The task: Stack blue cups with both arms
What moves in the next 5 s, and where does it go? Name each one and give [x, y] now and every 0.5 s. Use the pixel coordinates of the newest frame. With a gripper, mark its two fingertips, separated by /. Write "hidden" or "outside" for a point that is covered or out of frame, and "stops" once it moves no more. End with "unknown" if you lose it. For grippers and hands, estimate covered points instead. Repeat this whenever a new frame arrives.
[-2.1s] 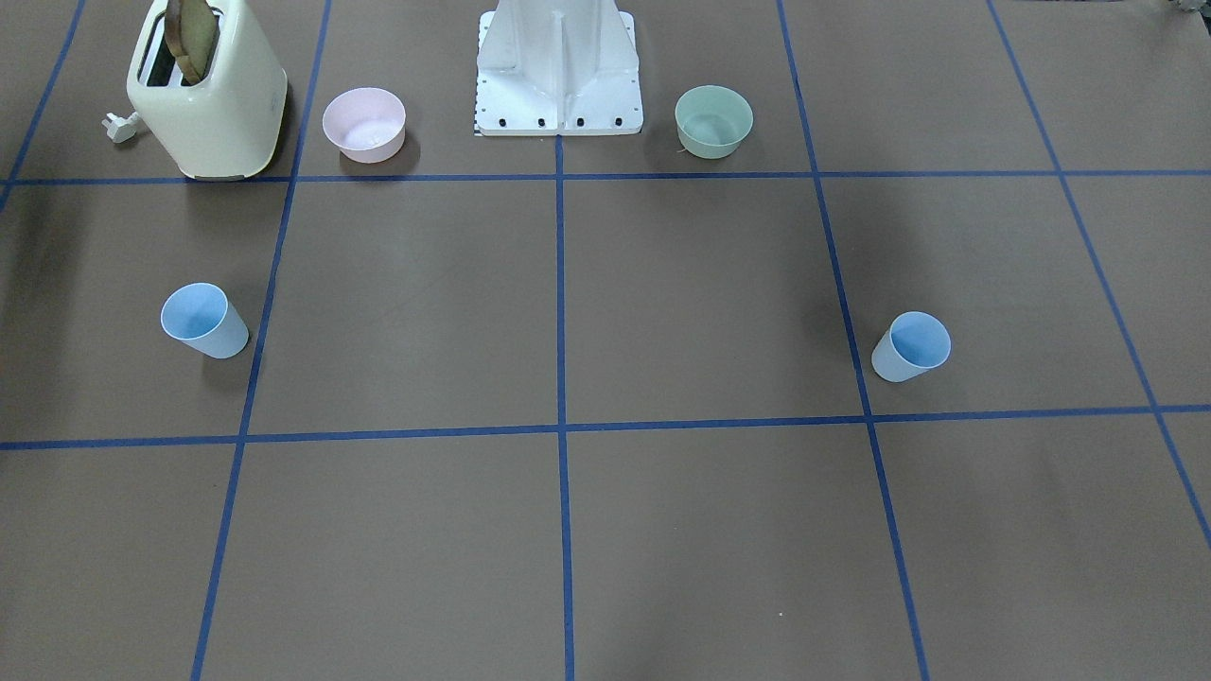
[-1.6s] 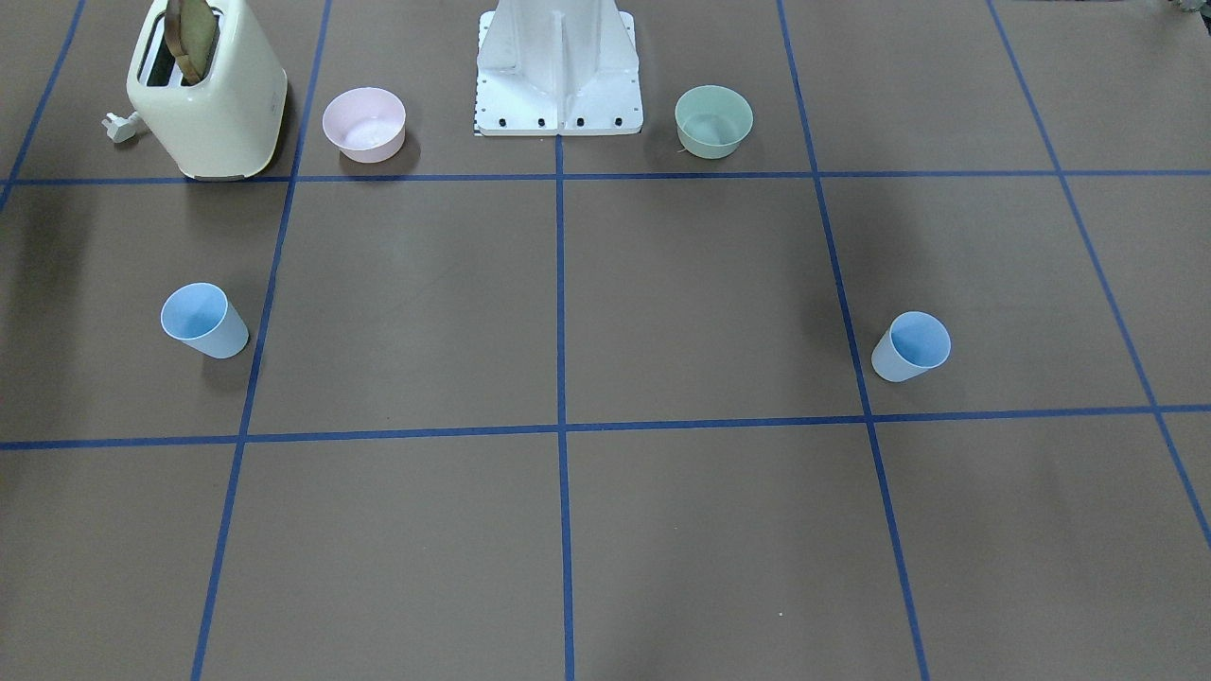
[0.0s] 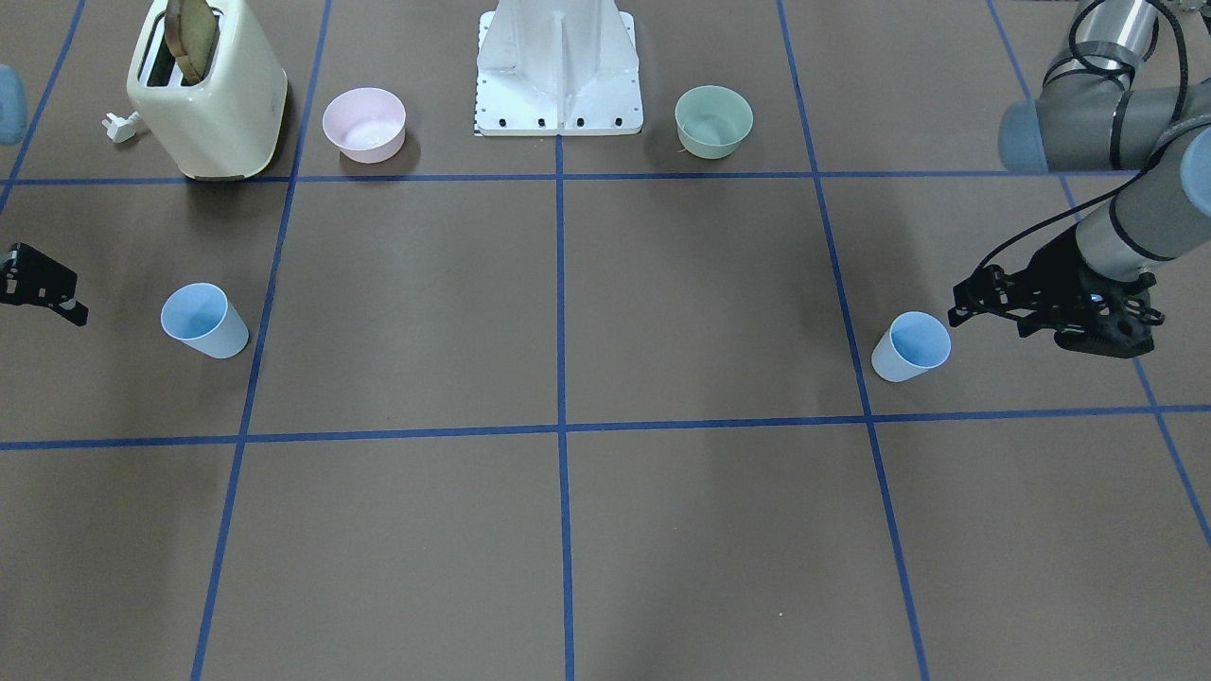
light blue cup: [910, 346] [910, 346] [908, 346] [904, 345] [883, 346] [849, 350] [762, 344] [680, 339] [637, 333] [617, 327] [597, 321]
robot's left gripper: [1018, 332]/[955, 321] [974, 329]/[917, 319] [950, 337]/[912, 330] [940, 347]/[917, 343] [920, 348]/[918, 348] [881, 350]/[879, 350] [781, 342]/[780, 342] [702, 333]/[700, 333] [659, 336]/[657, 336] [647, 332]/[645, 332] [623, 318]/[622, 318]
robot's right gripper: [80, 321]/outside [105, 304]/[25, 325] [117, 300]/[38, 322] [130, 296]/[52, 319] [137, 294]/[60, 316] [138, 296]/[67, 315] [161, 298]/[93, 315] [175, 301]/[116, 316] [182, 316]/[136, 329] [196, 322]/[153, 335] [187, 326]/[166, 331]

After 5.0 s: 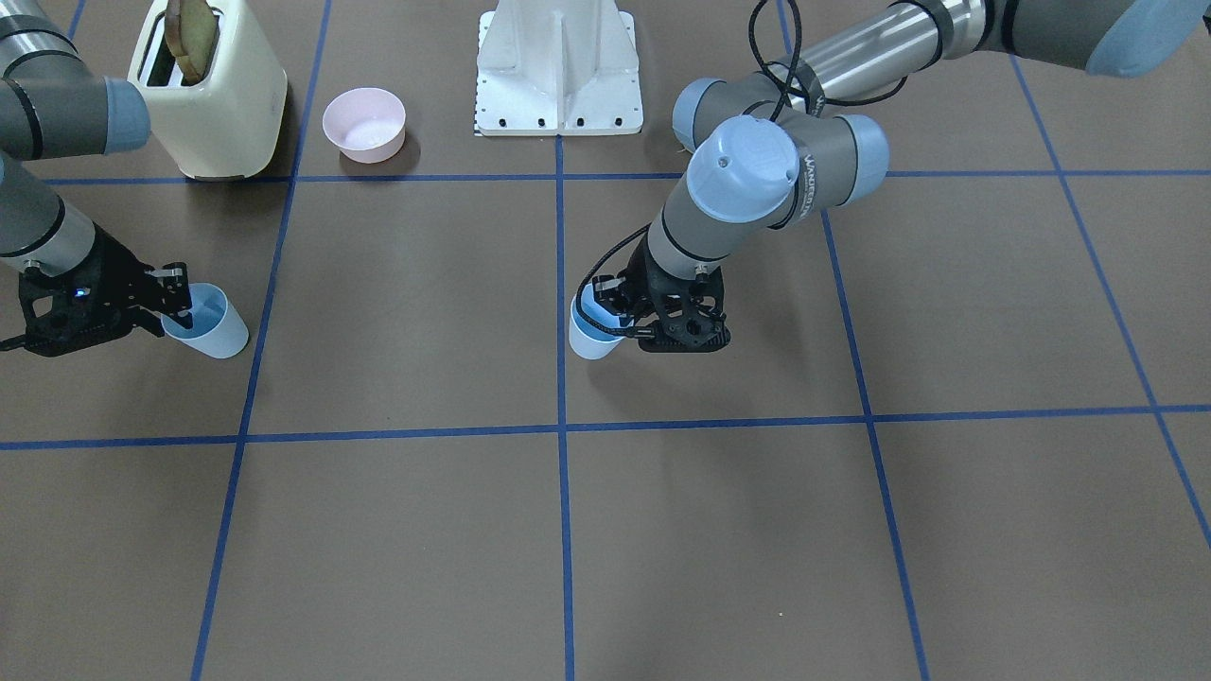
light blue cup: [598, 322] [583, 314] [568, 307] [559, 303] stops
robot's left gripper: [625, 319]/[624, 319] [606, 312]/[605, 312] [594, 306]/[592, 306] [588, 302]/[586, 302] [591, 304]/[578, 303] [606, 304]/[564, 301] stops
robot's right gripper: [188, 325]/[164, 332] [180, 328]/[169, 331] [185, 329]/[177, 331] [198, 326]/[191, 328] [202, 325]/[196, 327] [196, 327]/[190, 330] [189, 322]/[155, 332] [197, 320]/[141, 338] [204, 324]/[153, 340] [201, 329]/[164, 340] [198, 331]/[168, 341]

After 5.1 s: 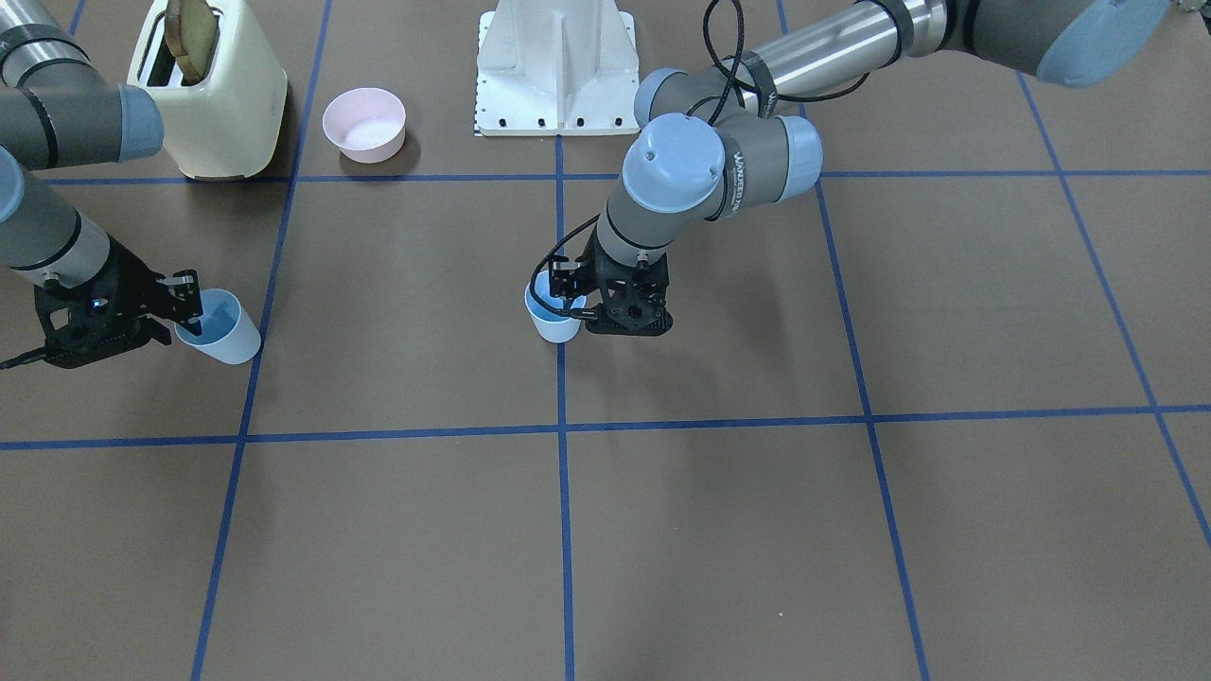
light blue cup: [218, 325] [233, 321] [249, 316] [288, 309] [356, 298] [424, 283] [493, 268] [549, 257] [551, 263] [553, 269] [554, 275]
robot's left gripper: [612, 305]/[567, 301] [612, 305]/[568, 302] [618, 307]/[573, 303] [663, 310]/[618, 304] [735, 325]/[688, 318] [891, 357]/[843, 346] [975, 359]/[926, 344] stops
robot's right gripper: [198, 331]/[170, 340] [196, 333]/[193, 334] [210, 326]/[208, 327] [244, 325]/[243, 326] [316, 314]/[314, 315] [410, 282]/[408, 283] [485, 255]/[484, 255] [520, 272]/[518, 272] [520, 283]/[518, 284] stops

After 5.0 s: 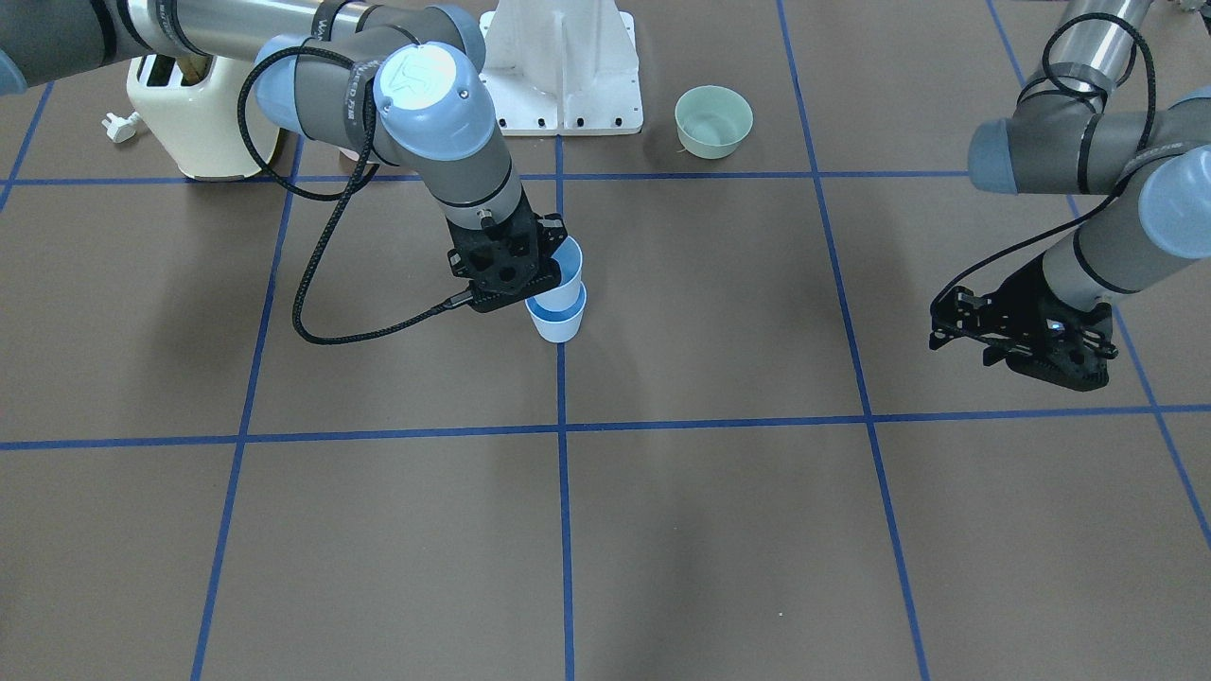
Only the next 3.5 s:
light blue cup: [554, 274] [554, 287] [554, 299] stops
robot's left gripper: [982, 359]/[932, 343] [981, 359]/[932, 343] [984, 360]/[934, 344] [1050, 365]/[994, 347] [1180, 356]/[1104, 331] outside outside outside
robot's right gripper: [526, 284]/[524, 284] [526, 286]/[523, 287] [548, 280]/[503, 291] [509, 308]/[434, 329] [348, 374]/[262, 389] [64, 409]/outside outside outside

